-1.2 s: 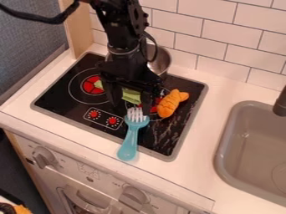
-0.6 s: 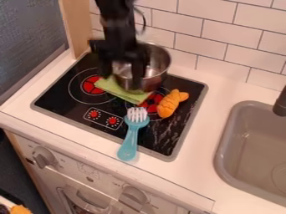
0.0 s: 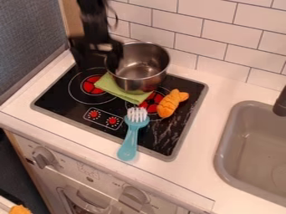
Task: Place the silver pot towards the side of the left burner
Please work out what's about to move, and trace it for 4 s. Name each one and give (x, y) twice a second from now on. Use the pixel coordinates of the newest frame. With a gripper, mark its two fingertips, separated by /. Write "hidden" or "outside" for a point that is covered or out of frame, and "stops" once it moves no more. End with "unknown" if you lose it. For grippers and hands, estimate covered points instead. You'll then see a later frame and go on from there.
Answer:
silver pot: (138, 67) (130, 65) (135, 70) (143, 77) (131, 79) (83, 79) (41, 97) (43, 95) (45, 93)
orange toy fish: (171, 103) (171, 103) (171, 103) (173, 107) (175, 110) stops
blue dish brush: (133, 133) (133, 133) (133, 133) (131, 135) (130, 138) stops
black robot gripper: (82, 70)/(113, 74) (95, 78)/(114, 78) (98, 82)/(118, 81) (105, 84)/(120, 83) (94, 81)/(101, 81) (46, 84)/(52, 82) (2, 106)/(13, 105) (2, 100)/(20, 99) (2, 94)/(27, 92)

